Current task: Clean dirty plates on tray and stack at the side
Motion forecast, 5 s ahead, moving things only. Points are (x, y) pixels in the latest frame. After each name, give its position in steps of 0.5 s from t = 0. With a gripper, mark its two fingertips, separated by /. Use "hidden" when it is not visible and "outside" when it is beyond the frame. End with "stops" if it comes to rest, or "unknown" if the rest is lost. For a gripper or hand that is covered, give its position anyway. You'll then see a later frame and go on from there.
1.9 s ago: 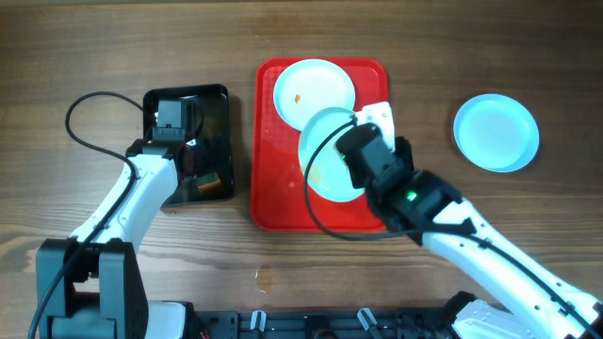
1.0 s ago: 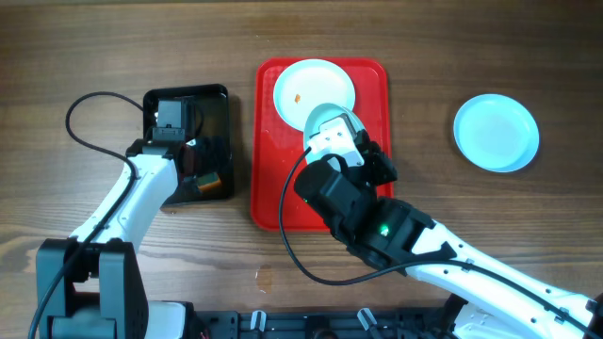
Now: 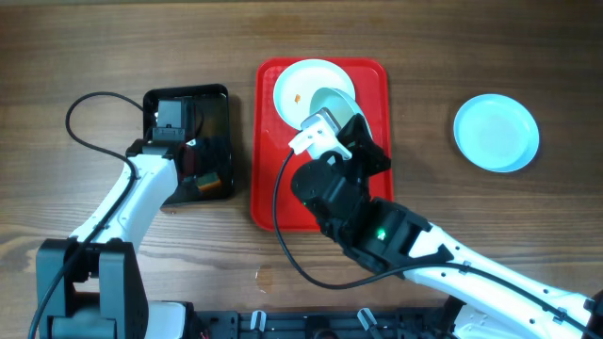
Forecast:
pale green plate: (341, 132) (342, 154) (343, 171) (343, 184) (343, 184) (344, 184) (346, 183) (347, 183) (348, 183) (345, 184) (342, 169)
robot's right gripper: (358, 118)/(358, 117) (356, 140)/(357, 140) (362, 149)/(362, 149) (389, 143)/(389, 143) (371, 167)/(389, 167) (367, 177)/(383, 176) (363, 167)/(380, 164) (368, 166)/(383, 163) (369, 160)/(383, 155) (369, 164)/(383, 160) (376, 172)/(377, 172)

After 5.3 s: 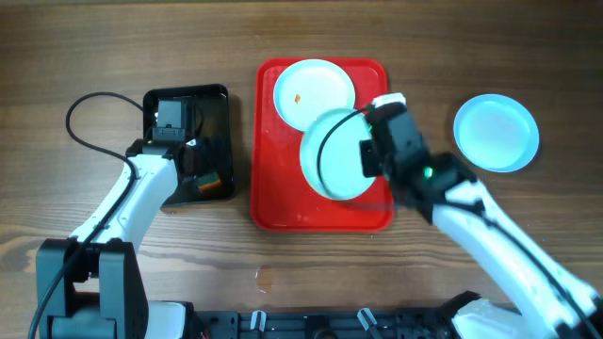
pale green plate: (341, 153) (342, 173) (345, 171) (346, 171) (346, 171) (345, 172) (336, 175) (329, 170) (348, 143) (352, 134) (357, 128)
robot's right gripper: (380, 142)/(381, 142) (383, 132)/(383, 131) (386, 137)/(399, 135) (367, 161)/(375, 160) (370, 157)/(378, 155) (376, 156)/(384, 153) (368, 167)/(375, 166) (366, 165)/(367, 165) (395, 133)/(395, 133) (394, 126)/(394, 126) (397, 125)/(398, 125)

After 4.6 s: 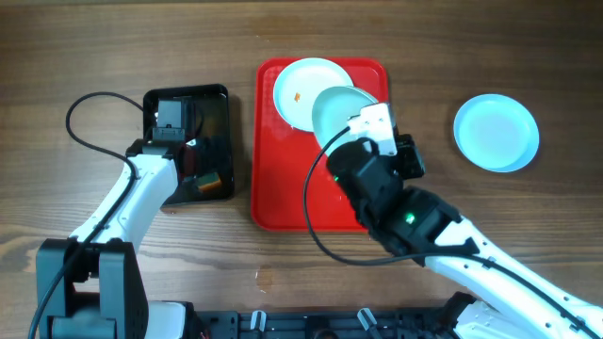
pale green plate: (351, 133) (359, 127) (363, 124) (361, 129) (397, 131) (491, 118) (494, 132) stops
pale blue plate: (314, 94) (314, 94) (314, 94) (314, 94) (314, 94) (314, 94) (314, 94) (314, 94) (314, 94) (316, 110) (320, 148)
robot's right gripper: (393, 127)/(394, 127) (398, 125)/(399, 124) (400, 124)/(400, 123) (402, 122)/(402, 122) (424, 139)/(424, 139) (527, 158)/(527, 158) (505, 137)/(511, 147) (351, 139)/(369, 137) (336, 110)/(355, 108) (351, 126)/(356, 126) (368, 153)/(379, 154)

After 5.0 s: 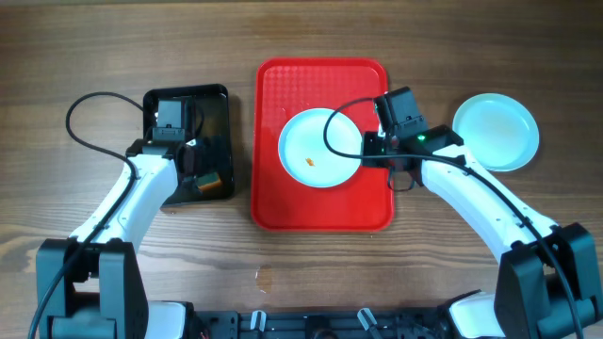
pale blue plate: (320, 148) (320, 148) (321, 163) (317, 170) stops
orange and green sponge: (208, 182) (208, 182) (208, 182) (208, 182) (209, 180) (208, 181) (213, 182) (208, 189) (200, 191) (198, 187) (202, 180)
robot's left gripper: (181, 169)/(222, 156) (181, 169)/(222, 156) (181, 169)/(222, 156) (184, 178)/(225, 165) (205, 167)/(210, 165) (206, 170)/(206, 170) (187, 169)/(209, 161) (204, 177)/(204, 177) (188, 171)/(206, 165) (196, 180)/(196, 180) (182, 169)/(204, 162)
robot's right gripper: (369, 152)/(378, 152) (350, 131)/(363, 126) (359, 152)/(360, 152) (349, 171)/(358, 174) (351, 166)/(360, 164) stops

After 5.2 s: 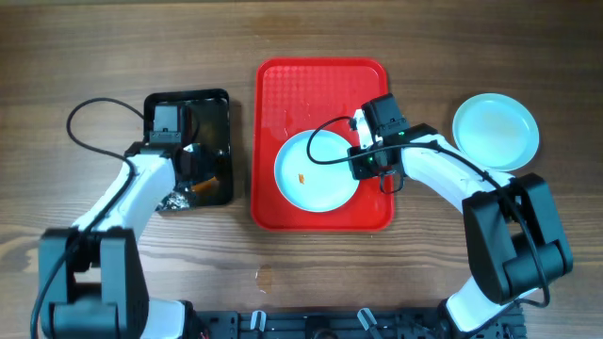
pale blue plate: (317, 170) (317, 170) (318, 170) (320, 169) (319, 169) (317, 169) (316, 168) (321, 165) (323, 167) (330, 161) (343, 146)
orange and green sponge: (203, 181) (197, 178) (264, 158) (306, 168) (314, 179) (305, 170) (293, 162) (273, 159) (227, 166) (207, 178) (213, 187)
robot's left gripper: (190, 174)/(205, 169) (194, 173)/(194, 173) (247, 154)/(247, 154) (315, 168)/(315, 168) (312, 174)/(312, 174) (300, 173)/(300, 173) (276, 164)/(276, 164) (261, 145)/(261, 145) (213, 154)/(213, 154) (200, 172)/(211, 170) (184, 175)/(227, 167)
robot's right gripper: (353, 167)/(361, 166) (353, 167)/(361, 166) (355, 167)/(361, 166) (358, 166)/(359, 166) (357, 169)/(357, 169) (358, 168)/(358, 168) (356, 173)/(357, 173) (367, 171)/(368, 171) (363, 168)/(363, 168) (368, 164)/(369, 164) (387, 131)/(387, 131)

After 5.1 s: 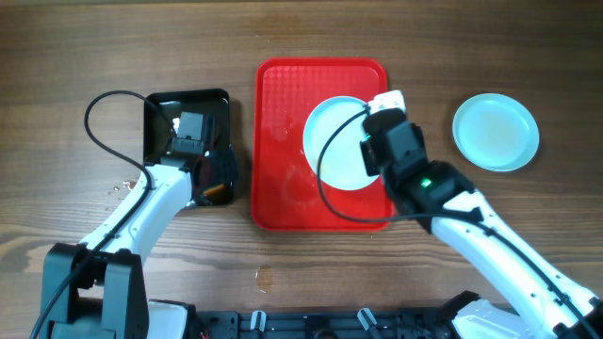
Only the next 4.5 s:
pale blue plate: (346, 143) (348, 141) (358, 129) (350, 137) (358, 138) (377, 134) (425, 133) (492, 135) (500, 132) (497, 130)
robot's right gripper: (386, 132)/(386, 131) (379, 135)/(380, 135) (385, 128)/(386, 128) (377, 128)/(378, 128) (383, 135)/(384, 135) (408, 131)/(408, 131) (483, 133)/(484, 133) (545, 155)/(545, 155) (471, 122)/(491, 137) (370, 195)/(405, 173)

